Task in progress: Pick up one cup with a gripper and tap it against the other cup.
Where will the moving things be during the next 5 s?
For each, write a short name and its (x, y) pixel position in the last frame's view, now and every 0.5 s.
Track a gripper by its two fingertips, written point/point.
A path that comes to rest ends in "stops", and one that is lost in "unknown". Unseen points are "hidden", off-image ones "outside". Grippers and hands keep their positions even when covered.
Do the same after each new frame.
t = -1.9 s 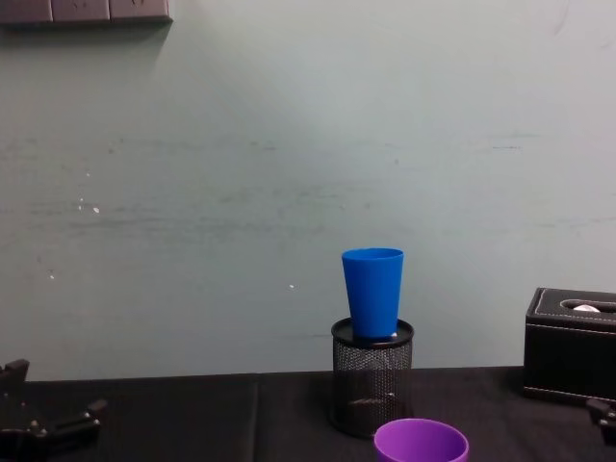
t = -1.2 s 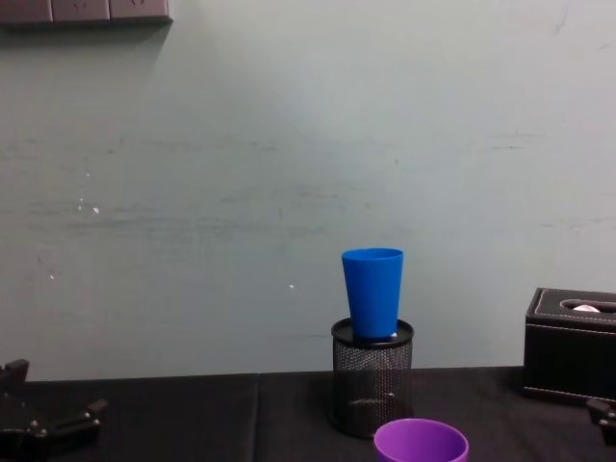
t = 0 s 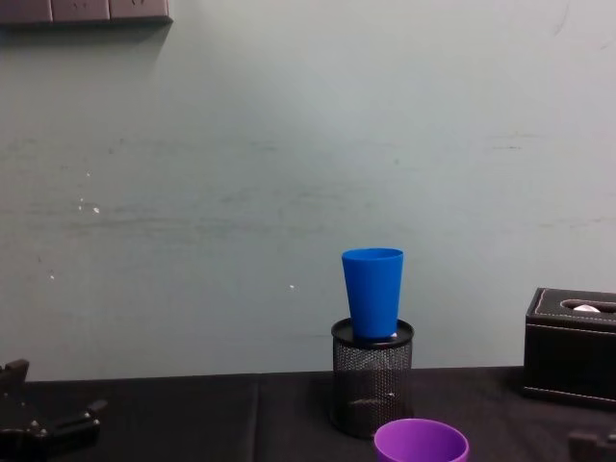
robot's right gripper: outside/(568, 450) outside/(512, 453) outside/(482, 458) outside/(444, 439) outside/(423, 445) outside/(421, 445) stops

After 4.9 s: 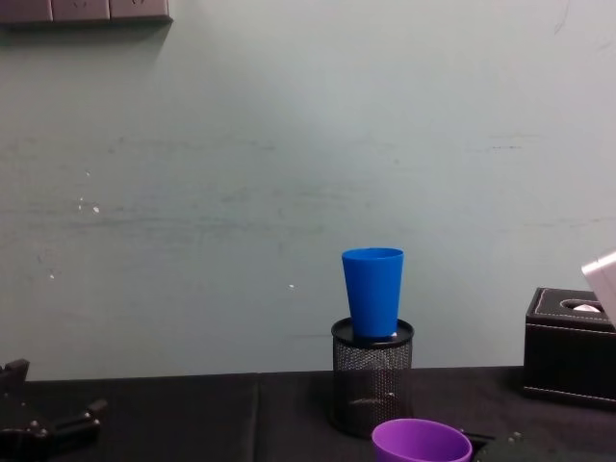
purple plastic cup: (422, 454) (424, 426) (427, 398) (427, 333) (423, 322) (423, 323) (423, 323) (423, 323) (423, 323) (423, 323) (399, 308)
robot's right gripper: outside/(419, 449) outside/(419, 444) (395, 386)/(423, 359) (396, 317)/(420, 296) (392, 307)/(415, 286) (392, 307)/(416, 287) (393, 307)/(417, 287) (393, 307)/(417, 287) (393, 307)/(417, 287) (393, 307)/(417, 287) (369, 293)/(396, 275)

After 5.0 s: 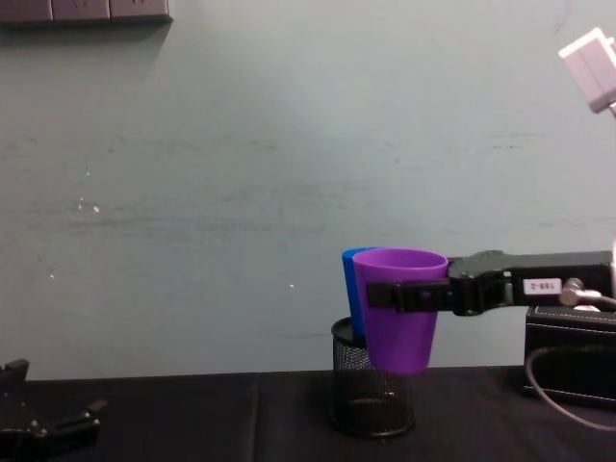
purple plastic cup: (399, 308) (387, 298) (379, 291) (375, 284) stops
robot's right gripper: (369, 293)/(396, 275) (358, 277)/(387, 267) (349, 275)/(380, 265) (345, 267)/(377, 256) (343, 259)/(375, 249) stops

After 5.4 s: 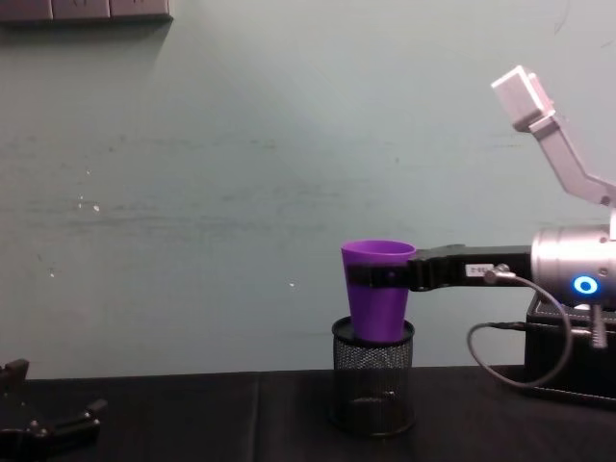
purple plastic cup: (378, 290) (402, 301) (407, 324) (410, 339) (411, 340) (411, 340) (411, 340) (411, 340) (411, 341) (410, 354) (417, 399)
robot's right gripper: (350, 273)/(380, 262) (373, 285)/(398, 270) (378, 305)/(400, 285) (379, 326)/(401, 303) (379, 324)/(401, 301) (379, 324)/(401, 301) (379, 324)/(401, 301) (379, 324)/(401, 301) (379, 324)/(401, 301) (378, 340)/(399, 314) (387, 395)/(407, 358)

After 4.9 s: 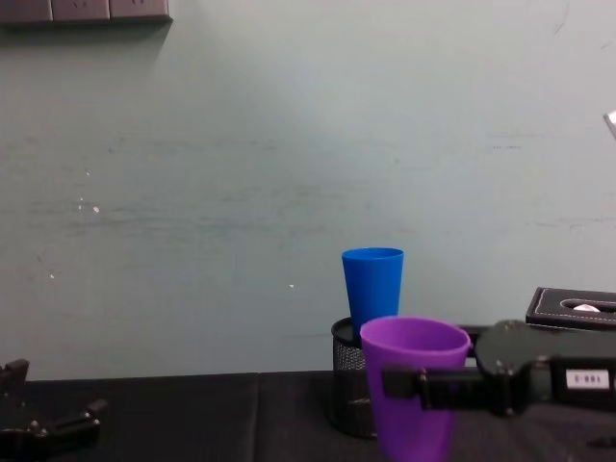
purple plastic cup: (415, 389) (423, 441) (426, 450) (427, 454) stops
robot's right gripper: (384, 381)/(405, 347) (393, 448)/(413, 405) outside/(418, 436) outside/(419, 446) outside/(418, 446) outside/(418, 446) outside/(418, 446) outside/(418, 446) outside/(418, 446) outside/(424, 435) (429, 340)/(477, 308)

